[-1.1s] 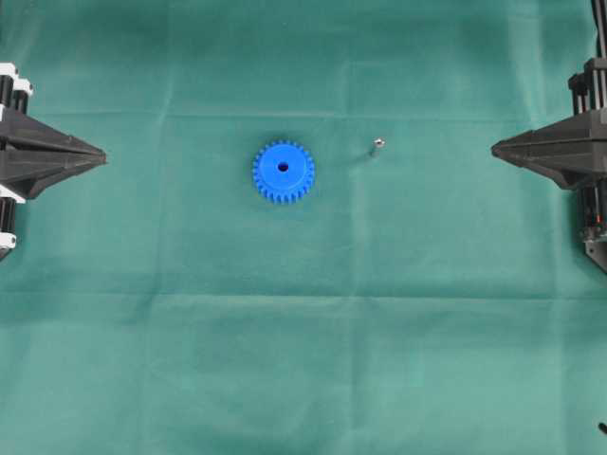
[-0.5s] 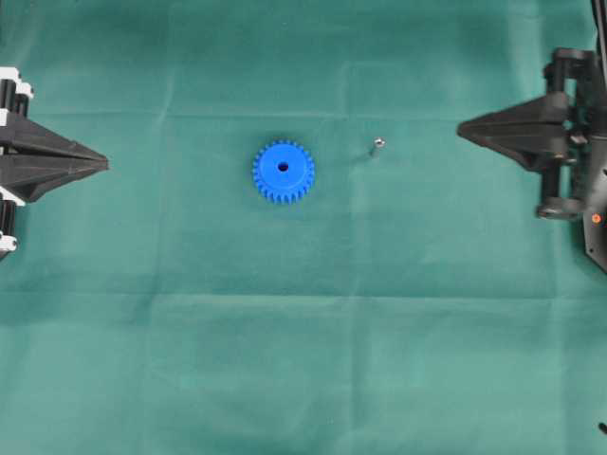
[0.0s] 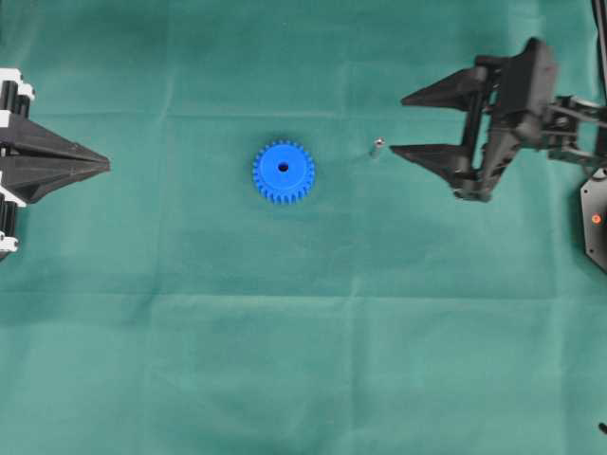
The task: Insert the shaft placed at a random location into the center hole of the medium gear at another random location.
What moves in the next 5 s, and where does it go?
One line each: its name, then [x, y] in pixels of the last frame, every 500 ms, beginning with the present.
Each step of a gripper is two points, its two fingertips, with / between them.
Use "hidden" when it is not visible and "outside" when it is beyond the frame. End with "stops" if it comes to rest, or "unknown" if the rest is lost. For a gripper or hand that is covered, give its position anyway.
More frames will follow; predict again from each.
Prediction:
small metal shaft: [377, 147] [377, 147] [376, 146] [373, 143] [367, 139] [360, 134] [307, 146] [283, 150] stops
robot's left gripper: [83, 144]/[82, 152] [89, 148]/[87, 155] [91, 150]/[90, 157] stops
robot's right gripper: [387, 151]/[398, 96] [367, 158]/[379, 111] [368, 156]/[378, 118] [370, 141]/[372, 133] [378, 125]/[380, 116] [362, 127]/[364, 119] [299, 142]/[300, 133] [271, 146]/[272, 137] stops

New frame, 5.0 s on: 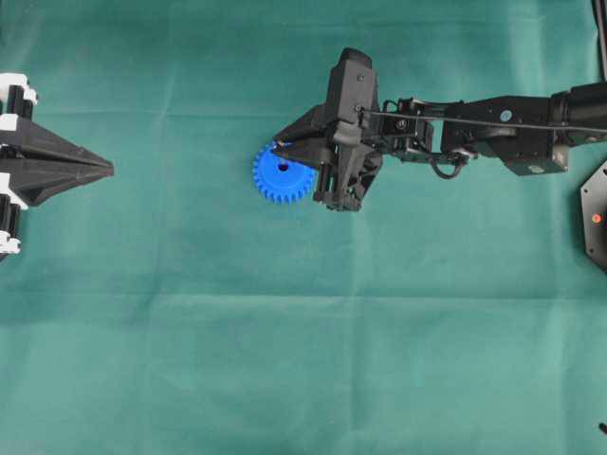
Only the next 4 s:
small metal shaft: [279, 152] [278, 159] [280, 163] [281, 168] stops
robot's right gripper: [268, 148]/[269, 139] [267, 156]/[269, 148] [268, 158]/[270, 150] [271, 168]/[272, 160] [270, 169]/[272, 161] [269, 169]/[270, 161] [265, 189]/[273, 144] [279, 182]/[286, 135] [303, 183]/[309, 136]

